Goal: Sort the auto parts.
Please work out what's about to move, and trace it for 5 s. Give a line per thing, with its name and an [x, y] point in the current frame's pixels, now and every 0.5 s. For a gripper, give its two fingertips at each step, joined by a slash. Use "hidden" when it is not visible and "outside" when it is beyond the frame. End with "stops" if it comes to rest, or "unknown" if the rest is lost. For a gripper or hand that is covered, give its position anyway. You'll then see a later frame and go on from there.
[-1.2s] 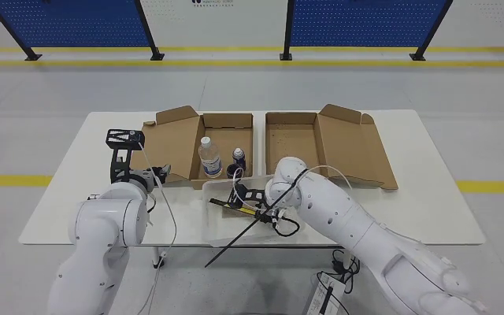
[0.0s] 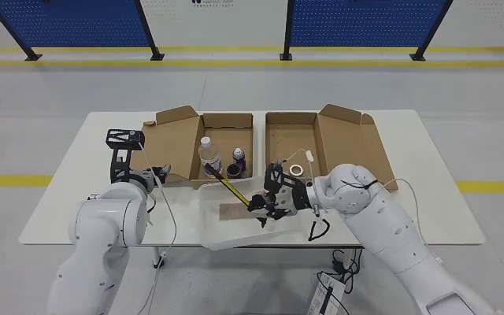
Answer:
yellow and black caliper: [238, 195] [242, 184] [250, 172] [261, 161] [278, 128] [301, 120] [305, 130] [296, 136] [286, 140] [281, 147] [278, 152]
robot's right gripper: [252, 215]/[253, 206] [248, 212]/[247, 203] [250, 206]/[248, 198] [264, 187]/[263, 179] [277, 150]/[283, 144] [299, 137]/[308, 134] [303, 147]/[311, 145] [295, 153]/[303, 152] [281, 156]/[289, 156] [277, 158]/[286, 158] [266, 156]/[297, 154]

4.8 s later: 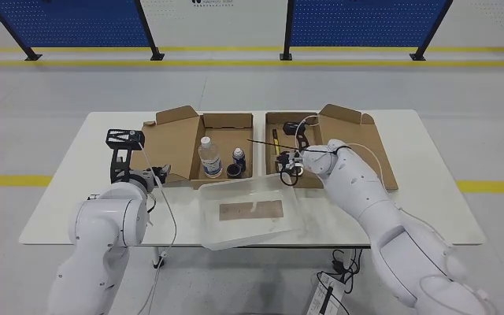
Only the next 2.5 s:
robot's right gripper: [268, 159]/[295, 159] [262, 149]/[294, 143] [276, 140]/[308, 132] [324, 143]/[351, 138] [353, 152]/[380, 150] [353, 152]/[380, 150]

